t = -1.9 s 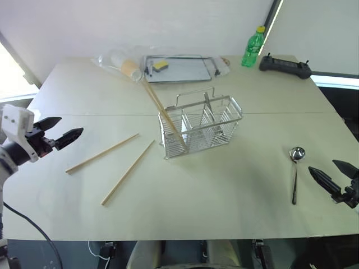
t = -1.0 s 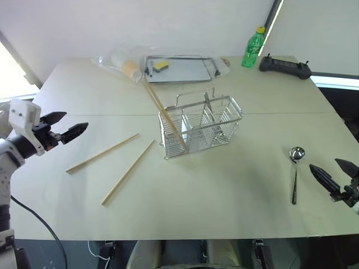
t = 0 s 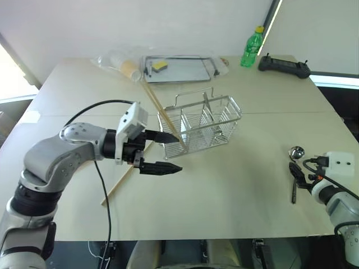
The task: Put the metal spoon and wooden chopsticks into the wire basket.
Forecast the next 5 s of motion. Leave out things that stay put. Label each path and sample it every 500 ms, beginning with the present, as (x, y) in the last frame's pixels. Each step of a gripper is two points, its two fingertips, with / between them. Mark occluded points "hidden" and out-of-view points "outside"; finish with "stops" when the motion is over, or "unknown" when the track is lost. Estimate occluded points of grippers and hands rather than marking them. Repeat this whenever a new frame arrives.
metal spoon: (296, 174) (299, 167) (302, 161) (290, 117) (219, 64) (216, 81) (212, 98) (209, 112) (216, 112) stops
wooden chopstick: (102, 154) (102, 154) (102, 154) (102, 154) (102, 154) (102, 154) (102, 154) (102, 154) (102, 154) (102, 154) (101, 142)
left gripper: (179, 140)/(183, 169) (182, 137)/(185, 165) (184, 134)/(187, 161) (183, 119)/(187, 147) (170, 94)/(180, 120) (163, 89)/(173, 115) (155, 84)/(165, 110) (139, 78)/(149, 104) (111, 103)/(117, 123) (119, 128)/(128, 138) (126, 134)/(130, 137)
right gripper: (294, 164)/(289, 163) (297, 156)/(293, 156) (300, 149)/(296, 149) (289, 105)/(285, 106) (217, 53)/(213, 54) (234, 64)/(227, 75) (252, 75)/(241, 97) (262, 101)/(254, 136) (251, 133)/(249, 170) (252, 135)/(243, 172) (251, 142)/(242, 180)

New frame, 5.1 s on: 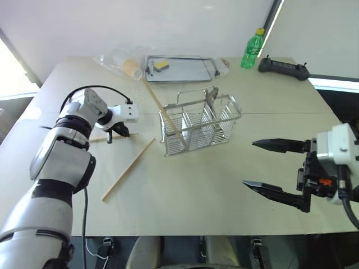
wooden chopstick: (101, 140) (100, 119) (114, 9) (182, 36) (180, 53) (179, 69) (185, 103) (187, 111) stops
left gripper: (127, 134)/(130, 136) (122, 98)/(124, 100) outside outside outside (185, 41)/(187, 44) (183, 41)/(200, 55) outside (133, 86)/(140, 92) (139, 122)/(144, 128) (146, 141)/(154, 149)
right gripper: (251, 143)/(242, 182) (251, 143)/(243, 181) (252, 146)/(242, 182) (251, 145)/(241, 180) (251, 144)/(240, 179) (251, 144)/(240, 178) (251, 142)/(240, 176) (250, 142)/(238, 176) (247, 141)/(235, 174) (242, 138)/(229, 171) (241, 129)/(228, 161)

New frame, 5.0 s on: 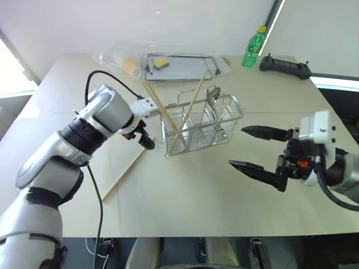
wooden chopstick: (128, 171) (128, 171) (128, 171) (129, 169) (127, 167) (127, 165) (127, 155) (127, 145) (136, 106) (171, 68) (187, 45)
left gripper: (146, 141)/(154, 149) (139, 154)/(146, 160) (143, 147)/(151, 154) (144, 147)/(147, 150) (145, 149)/(148, 151) (145, 146)/(148, 149) (141, 134)/(143, 136) (137, 121)/(139, 124) (141, 80)/(142, 83) (174, 36)/(176, 39) (190, 10)/(192, 13)
right gripper: (241, 129)/(228, 161) (242, 127)/(229, 157) (241, 129)/(227, 159) (245, 137)/(231, 166) (244, 143)/(232, 174) (245, 139)/(232, 171) (246, 140)/(234, 171) (247, 140)/(235, 171) (250, 143)/(238, 174) (255, 147)/(244, 178) (259, 149)/(247, 180)

